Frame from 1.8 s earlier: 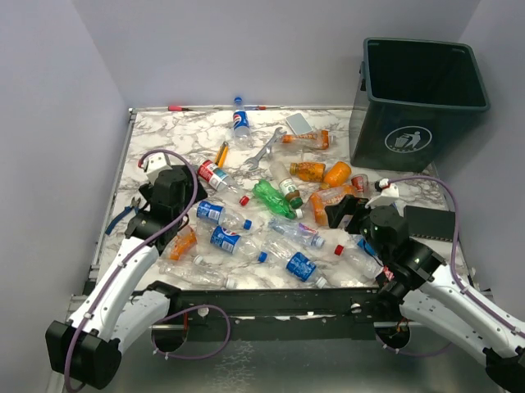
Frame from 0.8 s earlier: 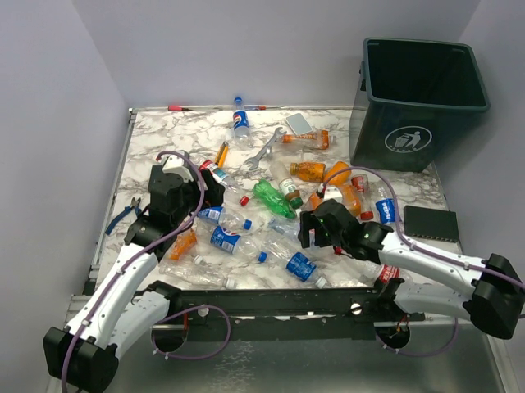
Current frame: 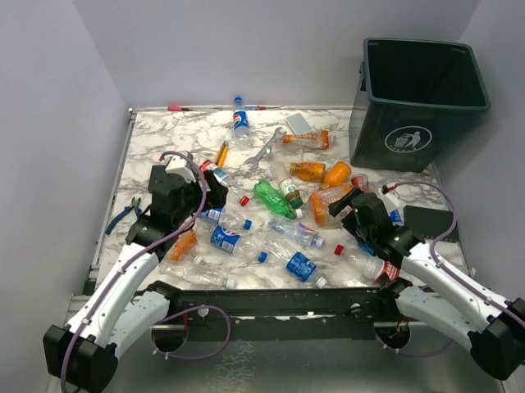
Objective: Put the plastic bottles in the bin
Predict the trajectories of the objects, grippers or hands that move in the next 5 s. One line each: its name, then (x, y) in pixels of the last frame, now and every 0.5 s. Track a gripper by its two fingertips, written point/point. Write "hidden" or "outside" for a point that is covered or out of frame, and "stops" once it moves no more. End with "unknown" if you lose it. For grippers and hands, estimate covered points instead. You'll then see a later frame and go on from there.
large orange-label bottle: (335, 203) (335, 202) (331, 196) (330, 196) (328, 193) (314, 188) (299, 182) (293, 178) (290, 179) (272, 169) (272, 185)
robot's left gripper: (199, 191)/(227, 188) (201, 191)/(228, 189) (201, 192)/(229, 190) (202, 192)/(229, 190) (202, 192)/(229, 190) (219, 190)/(241, 188) (266, 202)/(273, 211) (281, 218)/(286, 228) (285, 219)/(288, 224) (266, 202)/(272, 209) (244, 186)/(249, 196)
robot's right gripper: (331, 205)/(351, 223) (331, 203)/(345, 226) (327, 196)/(337, 215) (326, 196)/(340, 216) (324, 195)/(330, 205) (326, 189)/(333, 192) (304, 194)/(309, 190) (296, 190)/(300, 186) (293, 191)/(299, 185) (310, 188)/(322, 176) (313, 186)/(328, 178)

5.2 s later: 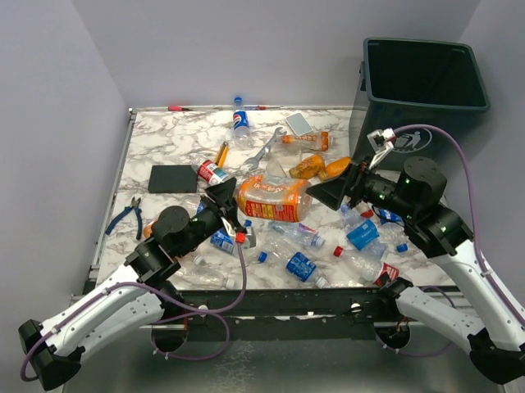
large orange-label bottle: (276, 198) (283, 229) (283, 228) (288, 224) (291, 223) (303, 203) (319, 168) (318, 166) (316, 171) (307, 176) (293, 184)
robot's left gripper: (238, 181)/(241, 190) (250, 196)/(247, 201) (248, 190)/(246, 195) (253, 184)/(251, 189) (258, 179)/(256, 183) (240, 162)/(247, 184) (248, 165)/(277, 191) (291, 163)/(303, 184) (303, 180)/(311, 198) (316, 194)/(318, 203) (297, 197)/(304, 209)
robot's right gripper: (307, 188)/(322, 182) (287, 201)/(299, 195) (287, 215)/(288, 210) (289, 214)/(281, 215) (288, 216)/(284, 217) (296, 196)/(295, 191) (321, 166)/(326, 158) (324, 168)/(328, 160) (327, 173)/(328, 163) (315, 176)/(314, 167) (334, 156)/(347, 136)

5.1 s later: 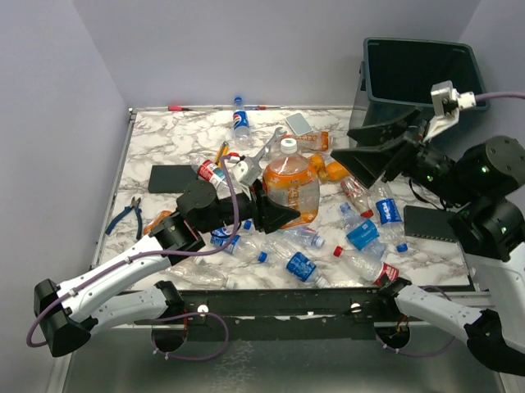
large orange-label bottle: (290, 186) (295, 178) (299, 171) (321, 137) (365, 97) (398, 71) (390, 93) hidden hidden hidden hidden
robot's left gripper: (291, 198)/(299, 211) (282, 204)/(291, 217) (281, 206)/(291, 218) (229, 179)/(257, 193) (201, 193)/(231, 199) (198, 194)/(227, 199) (203, 197)/(232, 201) (200, 199)/(230, 201) (219, 211)/(248, 210) (254, 236)/(280, 247) (272, 233)/(278, 266)
robot's right gripper: (331, 148)/(346, 129) (284, 156)/(303, 145) (285, 161)/(291, 157) (347, 84)/(359, 84) (443, 27)/(453, 35) (412, 49)/(421, 55) (387, 49)/(410, 60) (305, 161)/(336, 156) (306, 215)/(329, 212) (306, 240)/(325, 239) (322, 212)/(341, 211)

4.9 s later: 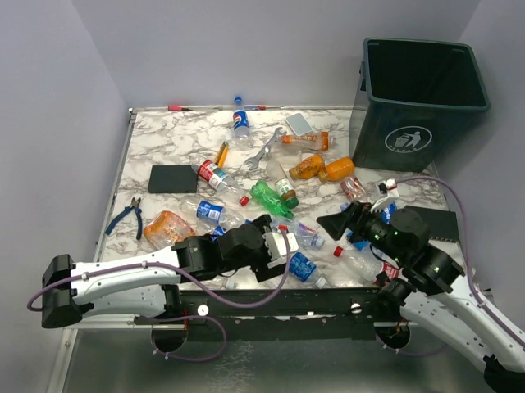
blue-label bottle with white cap: (294, 261) (296, 262) (298, 240) (300, 218) (290, 202) (281, 204) (276, 205) (275, 206) (284, 191) (330, 130) (396, 47)
robot's left gripper: (269, 231)/(281, 263) (281, 243)/(277, 271) (291, 249)/(288, 267) (292, 224)/(296, 243) (271, 200)/(281, 212) (273, 213)/(279, 221) (273, 212)/(279, 221) (272, 213)/(278, 222) (263, 202)/(278, 217) (208, 186)/(235, 190) (213, 198)/(240, 201)
robot's right gripper: (319, 217)/(337, 216) (330, 210)/(349, 208) (329, 211)/(349, 210) (344, 188)/(364, 184) (312, 171)/(331, 163) (275, 176)/(290, 164) (269, 173)/(278, 166) (267, 171)/(275, 166) (271, 169)/(276, 166) (401, 76)/(413, 76) outside

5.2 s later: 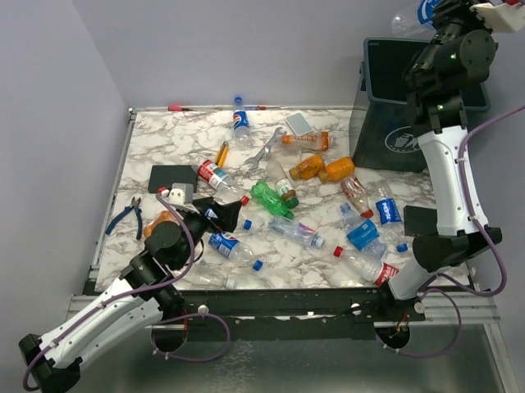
blue-label bottle with white cap: (423, 14) (425, 26) hidden hidden hidden hidden hidden hidden hidden hidden hidden
crumpled clear bottle: (296, 232) (296, 232) (296, 232) (296, 232) (296, 232) (296, 232) (296, 232) (297, 231) (302, 225) (300, 216) (290, 224)
robot's left gripper: (213, 197)/(240, 201) (215, 197)/(241, 201) (215, 197)/(242, 201) (205, 198)/(233, 198) (230, 203)/(256, 213) (286, 233)/(294, 263) (296, 231)/(295, 252) (303, 234)/(303, 239) (308, 231)/(308, 234) (297, 225)/(299, 227) (287, 228)/(288, 230)
robot's right gripper: outside (422, 43)/(430, 49) (399, 41)/(423, 56) (389, 50)/(411, 55) (329, 200)/(345, 202) (337, 210)/(352, 212) (341, 211)/(357, 214) (345, 206)/(361, 208) (349, 198)/(364, 200) (348, 190)/(363, 190) (326, 175)/(340, 172)

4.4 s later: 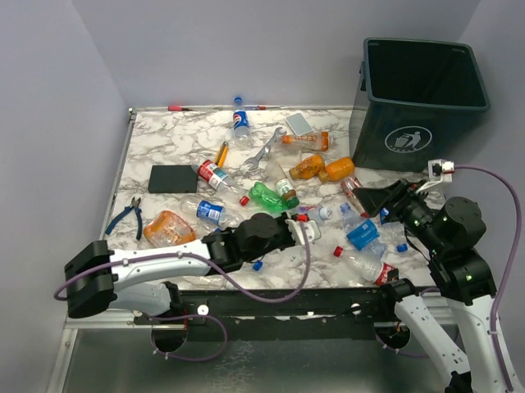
crumpled clear bottle: (302, 214) (292, 222) (278, 224) (267, 219) (267, 221) (267, 227) (330, 161) (409, 77) (412, 70) (395, 83) hidden
robot's left gripper: (303, 220)/(304, 222) (288, 232)/(290, 233) (269, 219)/(270, 220) (262, 217)/(263, 218) (262, 219)/(264, 220) (263, 220)/(264, 221) (250, 213)/(269, 224) (199, 195)/(227, 201) (190, 202)/(219, 206) (186, 202)/(215, 205) (192, 202)/(223, 206)
robot's right gripper: (354, 188)/(371, 188) (331, 182)/(344, 179) (300, 165)/(318, 157) (282, 187)/(295, 179) (256, 193)/(269, 182) (257, 197)/(264, 191) (264, 194)/(271, 190) (436, 50)/(451, 55) (455, 10)/(466, 18) (423, 44)/(433, 50) (408, 40)/(433, 53)

